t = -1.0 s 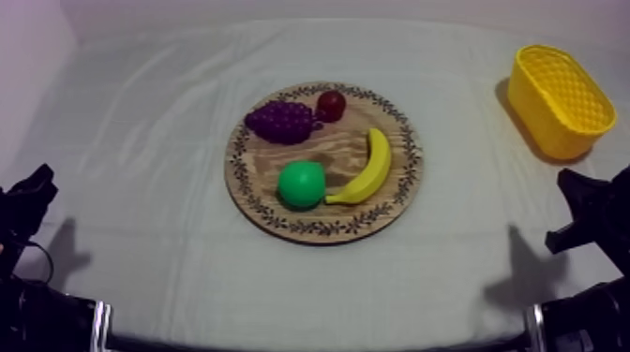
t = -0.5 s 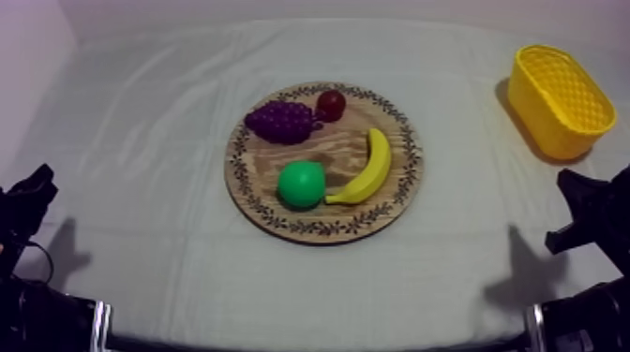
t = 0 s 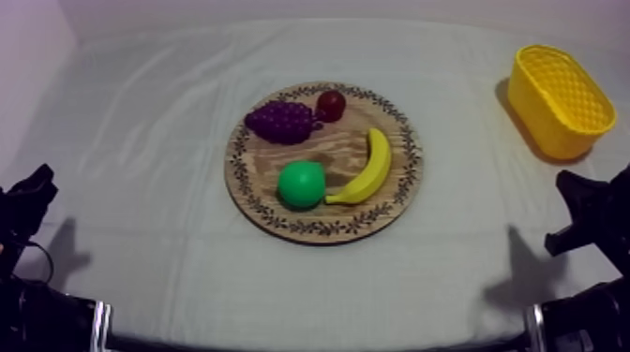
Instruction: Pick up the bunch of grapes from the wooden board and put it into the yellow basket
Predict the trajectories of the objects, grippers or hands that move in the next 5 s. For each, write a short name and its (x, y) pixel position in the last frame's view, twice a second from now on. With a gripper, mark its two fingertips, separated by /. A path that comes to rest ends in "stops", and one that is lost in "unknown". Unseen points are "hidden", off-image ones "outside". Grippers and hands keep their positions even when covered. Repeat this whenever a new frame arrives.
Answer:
purple bunch of grapes: (282, 122) (282, 122) (282, 122) (282, 122) (282, 122) (282, 122) (282, 122) (282, 122) (282, 122) (281, 123) (294, 108)
right gripper: (557, 180)/(563, 172) (556, 184)/(562, 176) (551, 110)/(555, 100) (546, 36)/(548, 25) (486, 33)/(491, 12) (412, 48)/(422, 14) (339, 62)/(353, 16) (303, 93)/(309, 58) (290, 117)/(293, 83) (280, 137)/(282, 101) (291, 131)/(292, 92)

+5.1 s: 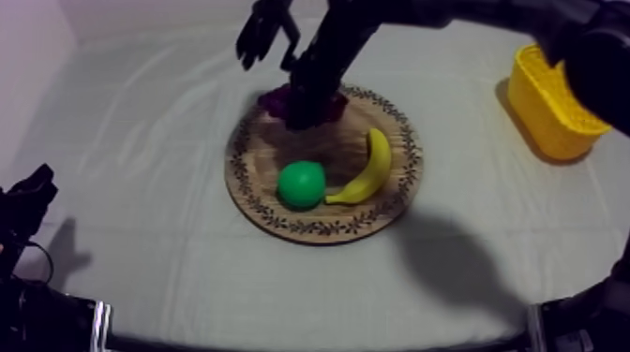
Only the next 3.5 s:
purple bunch of grapes: (298, 103) (424, 2) (534, 10) (552, 56) (540, 92) (551, 115) stops
right gripper: (296, 126)/(296, 87) (430, 12)/(419, 0) outside (542, 55)/(544, 35) (543, 52)/(552, 28) (546, 56)/(560, 36) (571, 120)/(575, 109) (565, 168)/(572, 159)

